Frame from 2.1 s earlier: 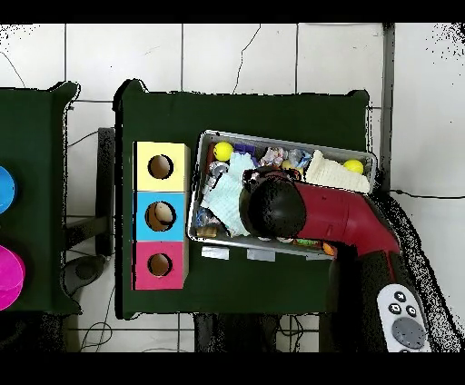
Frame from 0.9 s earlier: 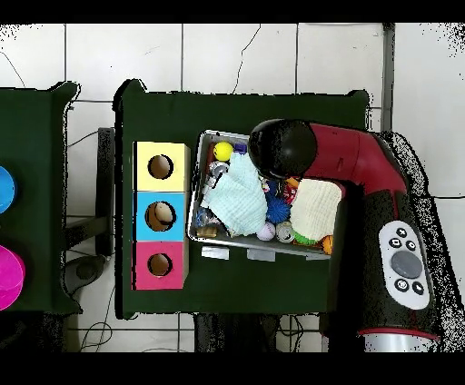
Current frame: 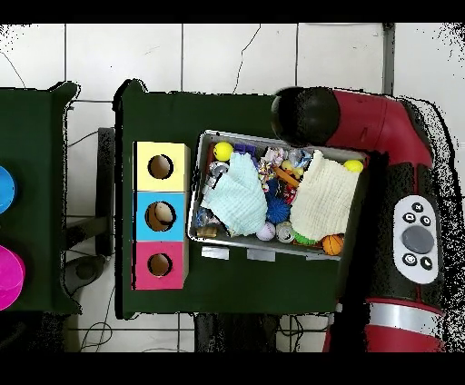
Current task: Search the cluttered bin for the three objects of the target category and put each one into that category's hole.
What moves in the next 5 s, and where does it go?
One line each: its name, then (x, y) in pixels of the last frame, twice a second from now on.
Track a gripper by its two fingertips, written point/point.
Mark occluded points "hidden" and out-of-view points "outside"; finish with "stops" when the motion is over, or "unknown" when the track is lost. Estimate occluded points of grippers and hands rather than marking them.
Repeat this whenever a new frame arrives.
cream cloth: (328, 196) (328, 196) (328, 196) (328, 196) (328, 196) (328, 196) (327, 196) (325, 194) (315, 182) (296, 166) (283, 160)
gripper: (300, 104)/(317, 104) (325, 116)/(343, 116) (332, 139)/(348, 139) (324, 146)/(339, 146) (314, 156)/(329, 157) (310, 168)/(324, 168) (316, 168)/(316, 168) (313, 163)/(313, 163) (307, 136)/(307, 136) (291, 116)/(291, 116) (275, 126)/(275, 126)

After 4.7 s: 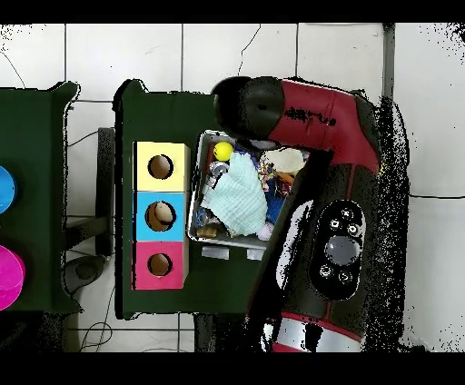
cream cloth: (288, 161) (280, 160) (273, 166) hidden hidden hidden (276, 173) stops
gripper: (280, 118)/(280, 118) (277, 140)/(277, 140) (286, 160)/(286, 160) (293, 165)/(293, 165) (291, 162)/(291, 162) (271, 166)/(286, 171) (266, 162)/(282, 167) (277, 142)/(294, 146) (312, 121)/(329, 126) (329, 119)/(345, 124) (321, 122)/(336, 126)

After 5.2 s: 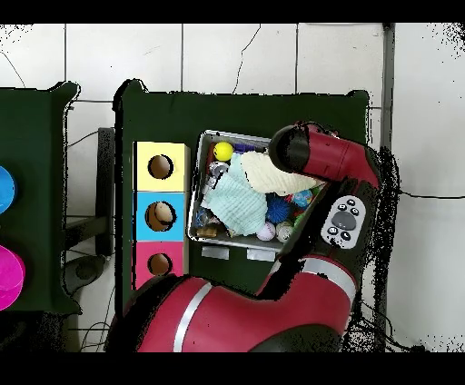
wooden block: (316, 177) (316, 177) (316, 177) (316, 177) (316, 177) hidden hidden hidden hidden hidden (312, 165)
gripper: (319, 128)/(333, 132) (317, 139)/(330, 142) (330, 129)/(344, 132) (336, 128)/(352, 132) (337, 147)/(352, 152) (338, 155)/(353, 161) (337, 161)/(351, 166) (324, 176)/(337, 181) (323, 172)/(336, 178) (330, 155)/(341, 163) (329, 156)/(337, 165)

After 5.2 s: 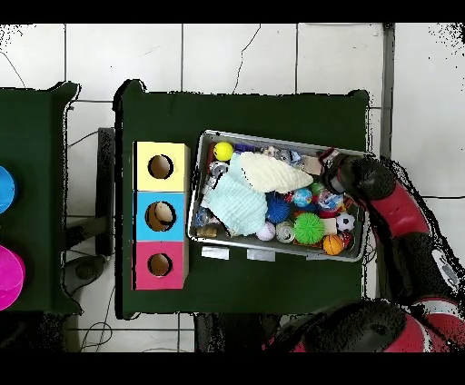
cream cloth: (273, 173) (263, 170) (255, 168) (251, 168) (252, 169) (256, 169) stops
yellow smiley ball: (223, 151) (222, 151) (214, 151) stops
wooden block: (312, 165) (292, 160) (282, 160) hidden hidden hidden (294, 165) stops
gripper: (323, 155)/(331, 165) (294, 153)/(302, 162) (282, 153)/(290, 162) (277, 150)/(289, 157) (283, 151)/(296, 157) (305, 162)/(318, 169) (325, 180)/(338, 187) (330, 199)/(342, 206) (335, 195)/(346, 203) (338, 187)/(350, 195) (339, 185)/(350, 193)

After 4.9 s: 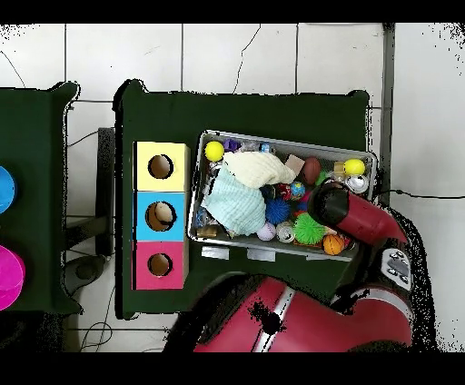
cream cloth: (258, 169) (258, 169) (258, 169) (256, 168) (248, 169) stops
wooden block: (294, 165) (294, 165) (292, 163) (286, 161) (275, 157) stops
brown toy football: (311, 171) (310, 171) (308, 169) (303, 164) stops
crushed silver and blue can: hidden (331, 191) (326, 189) (307, 182) (287, 180) hidden hidden (295, 176) stops
gripper: (339, 185)/(350, 193) (339, 184)/(349, 194) (335, 182)/(341, 191) (308, 164)/(313, 172) (272, 159)/(277, 166) (275, 161)/(284, 166) (294, 149)/(308, 151) (333, 136)/(348, 139) (356, 160)/(371, 164) (352, 184)/(366, 189) (342, 197)/(355, 201)

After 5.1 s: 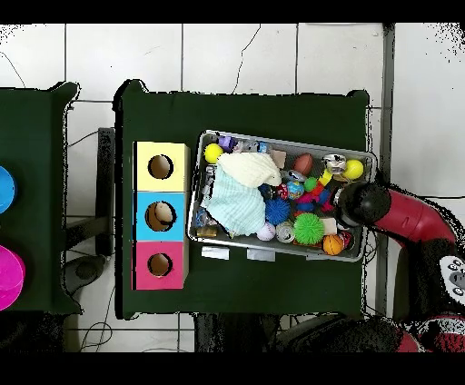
multicoloured plush toy: (322, 193) (322, 192) (322, 192) (322, 192) (323, 192) (323, 192) (324, 192) (327, 192) (335, 187) (341, 173) (337, 166)
gripper: (340, 198)/(354, 202) (340, 199)/(352, 204) (341, 196)/(353, 201) (341, 196)/(354, 201) (351, 192)/(354, 193) (353, 190)/(353, 190) (353, 190)/(353, 190) (356, 189)/(356, 190) (360, 187)/(360, 187) (359, 172)/(359, 172) (348, 163)/(348, 164)

